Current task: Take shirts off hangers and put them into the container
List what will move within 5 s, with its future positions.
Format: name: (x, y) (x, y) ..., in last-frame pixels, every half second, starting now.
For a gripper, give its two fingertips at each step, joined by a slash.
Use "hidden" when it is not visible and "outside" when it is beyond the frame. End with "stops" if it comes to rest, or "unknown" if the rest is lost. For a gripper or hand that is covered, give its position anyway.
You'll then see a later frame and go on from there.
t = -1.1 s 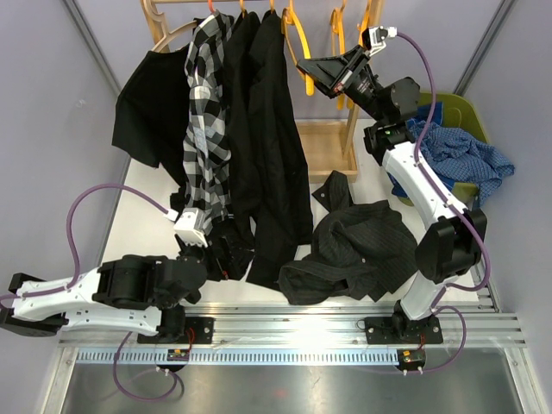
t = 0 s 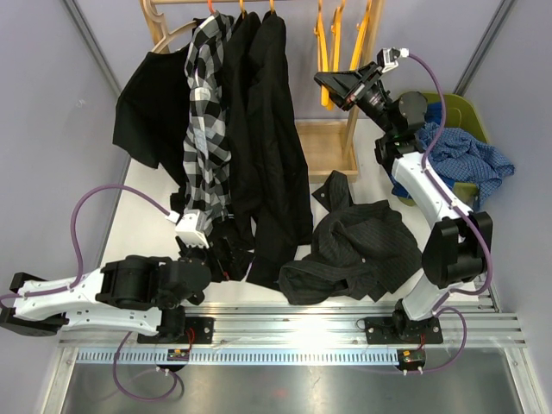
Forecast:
orange plastic hanger: (322, 53) (308, 53) stops
dark pinstriped shirt: (354, 248) (354, 248) (353, 248) (352, 245) (355, 234) (357, 222) (396, 186) (475, 93) (478, 97) (457, 132) (458, 136)
robot's left gripper: (222, 252)/(251, 253) (222, 253)/(251, 254) (225, 256)/(255, 258) (227, 258)/(257, 259) (225, 257)/(255, 259) (229, 258)/(259, 261) (232, 257)/(261, 260) (232, 256)/(261, 260) (226, 259)/(252, 262) (228, 259)/(253, 263) (225, 262)/(250, 265)
robot's right gripper: (318, 75)/(317, 77) (335, 119)/(338, 121) (318, 237)/(349, 236) (328, 259)/(358, 262) (337, 263)/(339, 263) (354, 225)/(354, 225) (416, 151)/(417, 151) (512, 15)/(513, 16) (494, 34)/(495, 34) (423, 152)/(424, 152) (422, 151)/(433, 161)

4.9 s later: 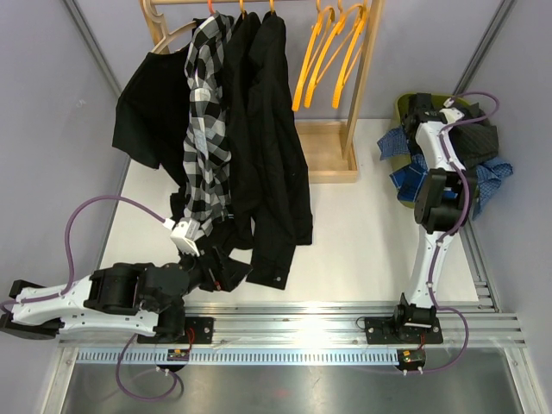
robot's left gripper: (225, 262)/(250, 265) (220, 259)/(243, 263) (227, 252)/(248, 262) (229, 247)/(240, 266) (226, 249)/(237, 270) (217, 249)/(234, 264) (222, 255)/(238, 269) (224, 257)/(240, 271) (228, 261)/(244, 275) stops
robot's right gripper: (425, 155)/(429, 158) (443, 90)/(472, 114) (360, 157)/(382, 150) (308, 190)/(316, 167) (230, 131)/(262, 106) (248, 94)/(290, 83) (258, 80)/(291, 79) (259, 92)/(278, 91) (266, 86)/(290, 83) (272, 85)/(290, 83) (259, 98)/(295, 92)

